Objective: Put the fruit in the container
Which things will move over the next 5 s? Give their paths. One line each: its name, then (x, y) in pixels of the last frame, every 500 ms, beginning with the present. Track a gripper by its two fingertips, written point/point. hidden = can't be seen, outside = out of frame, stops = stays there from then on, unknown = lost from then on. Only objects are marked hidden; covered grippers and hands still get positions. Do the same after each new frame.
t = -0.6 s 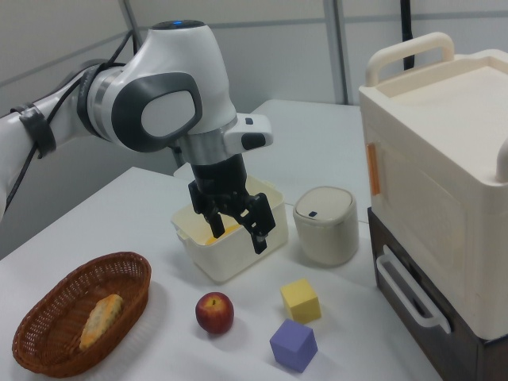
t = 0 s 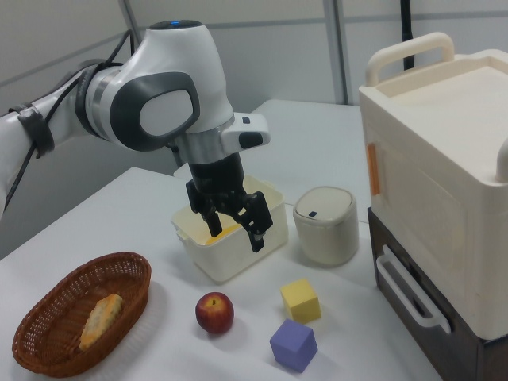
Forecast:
red apple: (214, 313) (214, 313) (214, 313) (214, 313) (214, 313) (214, 313) (214, 297) (215, 272) (215, 247) hidden hidden
gripper: (258, 249)/(220, 236) (255, 251)/(217, 237) (244, 258)/(203, 249) (232, 275)/(192, 268) (231, 295)/(192, 288) (227, 309)/(192, 301) (229, 311)/(196, 303) (228, 312)/(201, 306) (228, 265)/(202, 259) (223, 195)/(205, 179) (222, 188)/(202, 167)

